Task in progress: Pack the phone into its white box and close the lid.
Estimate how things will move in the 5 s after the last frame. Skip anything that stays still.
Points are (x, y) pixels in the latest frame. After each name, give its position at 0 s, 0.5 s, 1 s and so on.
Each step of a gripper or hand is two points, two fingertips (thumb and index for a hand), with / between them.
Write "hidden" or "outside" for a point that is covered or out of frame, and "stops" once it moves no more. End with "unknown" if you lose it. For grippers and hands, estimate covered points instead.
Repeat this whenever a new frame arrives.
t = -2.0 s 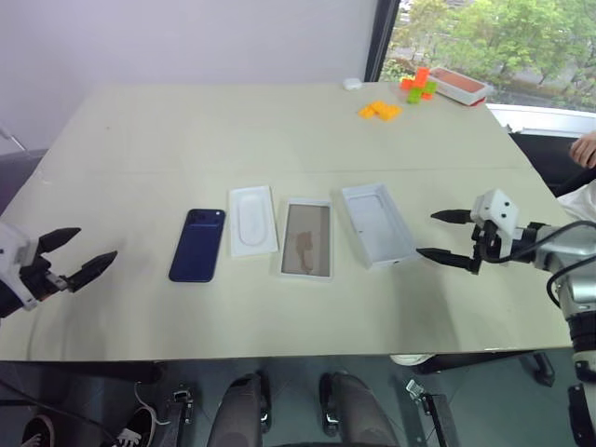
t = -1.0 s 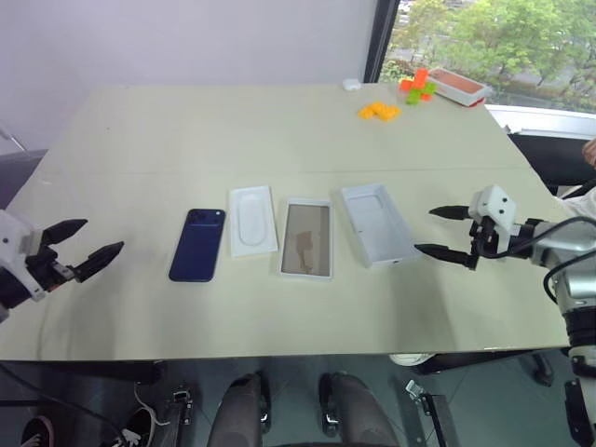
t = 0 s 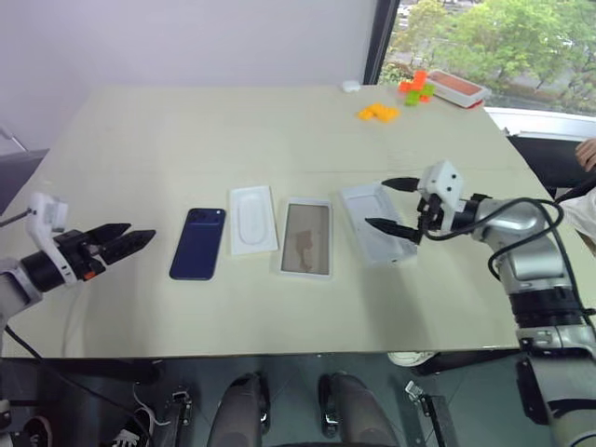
white insert tray: (253, 220) (253, 220) (253, 220) (253, 220) (253, 220) (254, 220) (259, 221) (257, 219) (262, 208) (296, 213) (311, 227)
left gripper: (131, 224)/(156, 232) (171, 215)/(199, 220) (211, 206)/(241, 210) (228, 214)/(248, 209) (246, 225)/(258, 218) (252, 228)/(260, 221) (246, 234)/(249, 226) (240, 228)/(242, 223) (244, 215)/(246, 212) (276, 218)/(279, 215) (292, 230)/(295, 227)
right gripper: (381, 183)/(364, 220) (359, 190)/(346, 229) (342, 196)/(332, 235) (343, 194)/(332, 233) (343, 193)/(332, 232) (344, 191)/(331, 230) (344, 188)/(331, 228) (343, 186)/(330, 226) (361, 198)/(351, 237) (380, 210)/(372, 248) (383, 209)/(373, 246)
human hand: (576, 155)/(584, 168) (569, 154)/(576, 167) (562, 154)/(570, 166) (585, 147)/(593, 157) outside outside (569, 159)/(585, 169) (567, 163)/(586, 175) (578, 162)/(592, 175) (583, 158)/(593, 170) (582, 166)/(594, 179)

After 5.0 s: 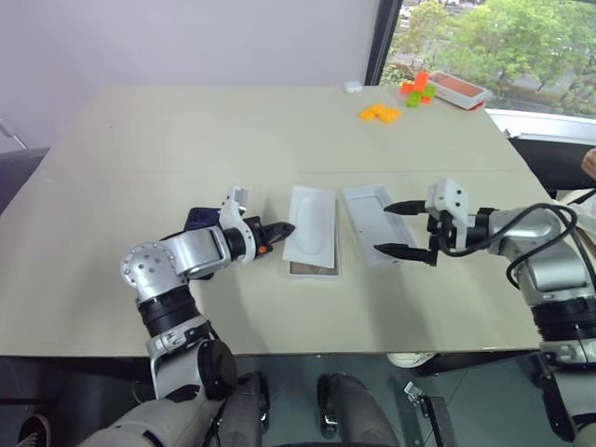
dark blue phone: (197, 245) (197, 245) (197, 245) (197, 245) (197, 245) (197, 245) (197, 245) (200, 246) (208, 250) (215, 253) (223, 255)
left gripper: (292, 230)/(295, 227) (284, 217)/(292, 214) (230, 198)/(251, 212) (216, 188)/(238, 206) (207, 182)/(229, 200) (192, 198)/(213, 211) (168, 226)/(182, 228) (169, 237)/(176, 234) (188, 241)/(193, 236) (202, 245)/(207, 238) (210, 249)/(215, 243)
right gripper: (383, 209)/(373, 246) (379, 207)/(369, 244) (331, 191)/(321, 213) (311, 222)/(307, 230) (299, 248)/(297, 252) (300, 224)/(298, 229) (269, 212)/(267, 216) (238, 230)/(236, 235) (237, 239)/(236, 243) (245, 240)/(244, 244) (253, 241)/(252, 246)
human hand: (582, 166)/(594, 179) (570, 165)/(590, 182) (566, 162)/(586, 177) (572, 163)/(590, 178) (575, 166)/(593, 183) (568, 169)/(587, 183) (557, 167)/(578, 181) (561, 166)/(577, 180) (563, 163)/(573, 179) (570, 159)/(573, 177) (573, 160)/(577, 175)

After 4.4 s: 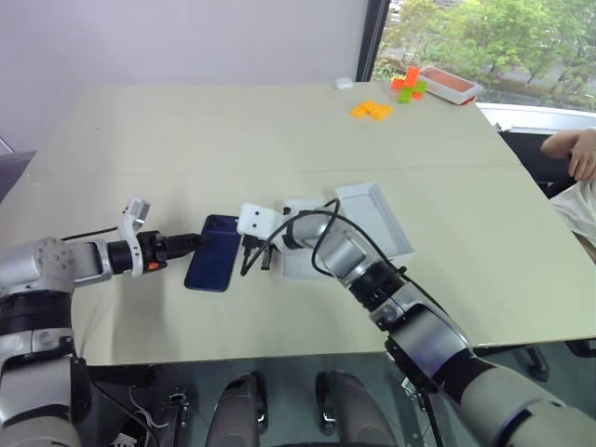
dark blue phone: (213, 252) (221, 254) (230, 256) (234, 257) (231, 257) (230, 257) (229, 256) (229, 258) (232, 257) (234, 255) (229, 254)
left gripper: (200, 244)/(205, 237) (208, 248)/(213, 242) (216, 253)/(221, 247) (221, 254)/(227, 249) (218, 253)/(224, 248) (217, 258)/(222, 253) (215, 265)/(220, 259) (213, 268)/(218, 263) (216, 267)/(220, 262) (218, 265)/(222, 260) (222, 262)/(227, 258)
right gripper: (243, 239)/(242, 244) (251, 241)/(250, 245) (260, 242)/(259, 247) (262, 245)/(261, 249) (252, 253)/(251, 258) (250, 256)/(249, 261) (250, 257)/(249, 261) (252, 255)/(251, 260) (257, 251)/(256, 255) (258, 251)/(257, 256) (250, 258)/(249, 262)

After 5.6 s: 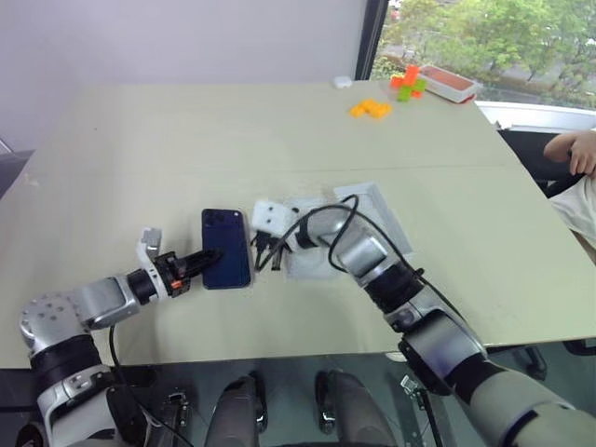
dark blue phone: (225, 249) (215, 218) (216, 212) (218, 214) (219, 203) (226, 208) (252, 219) (276, 229) (280, 234) (283, 238) (284, 239)
white insert tray: (309, 238) (316, 239) (315, 238) (310, 237) (284, 236) (278, 237) (282, 237) stops
white box base with brown interior: (309, 239) (316, 241) (315, 240) (310, 238) (284, 237) (278, 238) (282, 239) stops
left gripper: (221, 257)/(224, 253) (213, 228)/(217, 224) (212, 223)/(216, 219) (214, 224)/(218, 221) (215, 214)/(219, 210) (224, 219)/(228, 215) (248, 230)/(252, 226) (270, 238)/(274, 235) (266, 237)/(272, 231) (259, 233)/(268, 223) (232, 203)/(248, 204)
right gripper: (253, 237)/(251, 244) (299, 232)/(292, 259) (313, 265)/(313, 298) (311, 264)/(310, 277) (280, 264)/(277, 277) (279, 254)/(275, 291) (299, 236)/(292, 272) (315, 227)/(304, 262) (312, 224)/(303, 258) (309, 220)/(302, 254) (300, 203)/(288, 236)
human hand: (569, 156)/(572, 174) (578, 159)/(581, 178) (576, 161)/(579, 179) (574, 162)/(576, 181) (572, 162)/(575, 181) (577, 164)/(580, 183) (584, 168)/(586, 186) (587, 171)/(590, 189) stops

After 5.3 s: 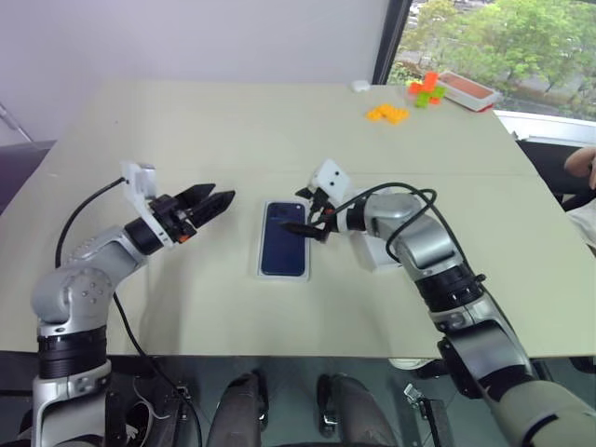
dark blue phone: (284, 239) (281, 239) (285, 239) (301, 241) (321, 244) (331, 244) (326, 243) stops
white insert tray: (284, 238) (281, 239) (285, 239) (301, 241) (321, 244) (331, 244) (326, 243) stops
white box base with brown interior: (284, 240) (281, 240) (285, 240) (301, 242) (321, 245) (331, 245) (326, 244) stops
left gripper: (216, 184)/(236, 192) (227, 211)/(240, 216) (247, 229)/(257, 231) (269, 239)/(278, 239) (289, 241)/(297, 241) (298, 241)/(306, 241) (267, 214)/(280, 223) (244, 207)/(262, 223) (221, 200)/(243, 222) (221, 199)/(245, 220) (224, 199)/(248, 218)
right gripper: (295, 194)/(279, 224) (313, 204)/(302, 224) (318, 227)/(311, 235) (331, 240)/(326, 243) (349, 243)/(345, 246) (358, 243)/(354, 246) (363, 221)/(353, 252) (368, 217)/(354, 240) (373, 214)/(355, 227) (378, 214)/(355, 228) (372, 225)/(359, 234)

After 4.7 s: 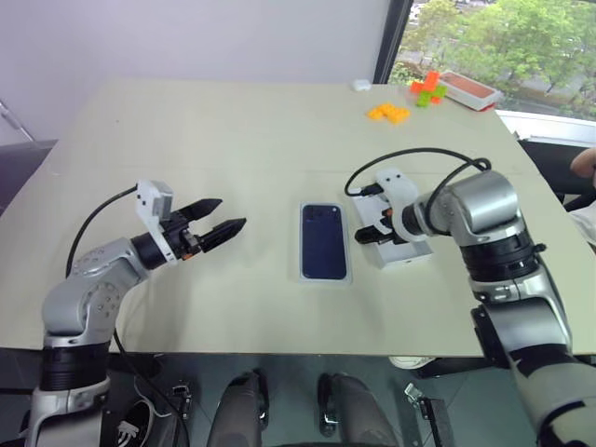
white box lid: (389, 225) (389, 225) (381, 201) (317, 151) (290, 148) (273, 192) (268, 239) (275, 227) (277, 226) (289, 227) (302, 228)
left gripper: (223, 200)/(247, 219) (224, 198)/(250, 217) (221, 198)/(247, 215) (216, 193)/(242, 208) (204, 190)/(230, 202) (203, 191)/(229, 203) (214, 203)/(239, 217) (235, 214)/(259, 225) (263, 220)/(269, 219) (278, 222)/(283, 221) (294, 223)/(299, 223)
right gripper: (379, 221)/(355, 237) (367, 228)/(361, 233) (358, 206)/(354, 207) (305, 155)/(300, 152) (288, 142)/(285, 137) (270, 188)/(266, 185) (262, 233)/(258, 230) (272, 220)/(268, 216) (277, 221)/(272, 215) (309, 207)/(302, 200) (346, 189)/(338, 183)
human hand: (591, 171)/(594, 187) (589, 170)/(591, 187) (585, 167)/(587, 186) (588, 170)/(591, 188) (588, 168)/(591, 185) (580, 164)/(583, 182) (573, 162)/(575, 181) (577, 163)/(580, 182) (581, 164)/(584, 182) stops

